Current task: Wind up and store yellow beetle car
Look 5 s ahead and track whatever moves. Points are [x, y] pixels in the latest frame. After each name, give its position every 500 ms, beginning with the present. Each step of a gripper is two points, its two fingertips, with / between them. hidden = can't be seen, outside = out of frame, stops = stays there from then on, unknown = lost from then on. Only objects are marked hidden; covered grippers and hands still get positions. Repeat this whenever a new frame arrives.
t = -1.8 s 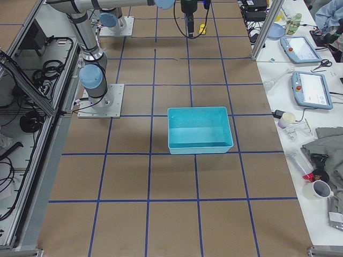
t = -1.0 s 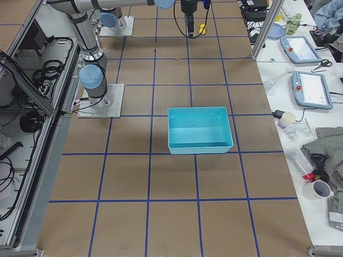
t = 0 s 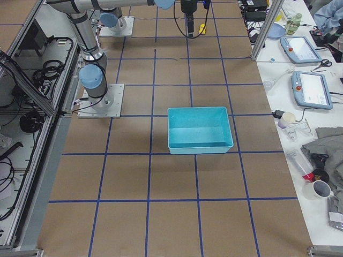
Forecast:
robot's left gripper: outside outside outside outside outside outside/[191, 0] outside/[201, 3] [191, 11]/[202, 14] [195, 22]/[206, 25] [198, 26]/[208, 28] [199, 28]/[207, 30]

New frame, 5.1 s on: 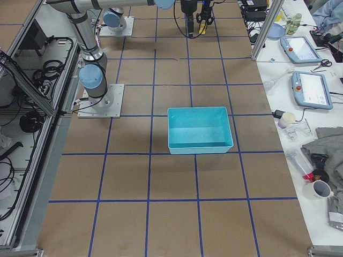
robot's left gripper: [199, 28]/[206, 30] [200, 27]/[205, 28] [200, 29]/[205, 29] [199, 29]/[204, 30] [199, 28]/[204, 28] [199, 27]/[204, 27] [199, 26]/[204, 26] [199, 25]/[204, 25] [198, 24]/[203, 25] [198, 24]/[203, 24] [197, 19]/[208, 20]

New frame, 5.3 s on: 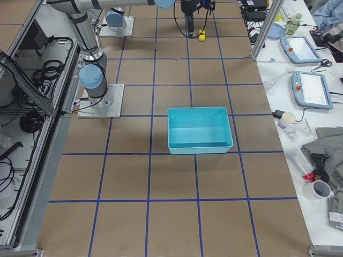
yellow beetle toy car: [202, 36] [204, 53] [205, 68] [206, 72] [206, 73] [206, 73] [206, 73] [206, 73] [207, 73] [209, 71] [210, 77]
robot's left gripper: [198, 16]/[209, 16] outside/[208, 4] outside outside outside outside outside stops
robot's right gripper: [189, 27]/[191, 37] [189, 27]/[191, 37] [189, 27]/[191, 37] [189, 35]/[190, 45] [196, 48]/[199, 58] [198, 59]/[209, 66] [198, 66]/[211, 68] [201, 70]/[213, 70] [203, 73]/[213, 72] [205, 73]/[211, 73] [208, 72]/[215, 71]

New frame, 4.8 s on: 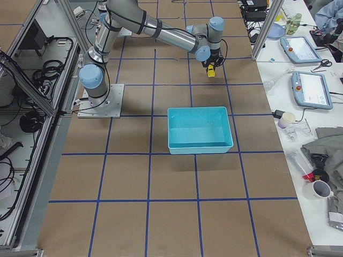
yellow beetle toy car: [211, 71] [208, 87] [206, 103] [203, 116] [201, 123] [198, 129] [197, 134] stops
robot's right gripper: [207, 71]/[214, 70] [209, 77]/[216, 76] [204, 97]/[212, 97] [198, 120]/[206, 120] [194, 132]/[202, 132] [193, 135]/[201, 135] [191, 125]/[208, 125] [191, 97]/[209, 100] [193, 66]/[211, 72] [191, 39]/[204, 47] [190, 27]/[197, 37]

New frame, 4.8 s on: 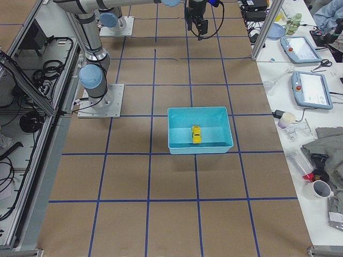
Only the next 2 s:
robot's right gripper: [190, 31]/[200, 40] [192, 27]/[196, 36] [195, 30]/[199, 40] [192, 30]/[195, 40] [191, 28]/[192, 38]

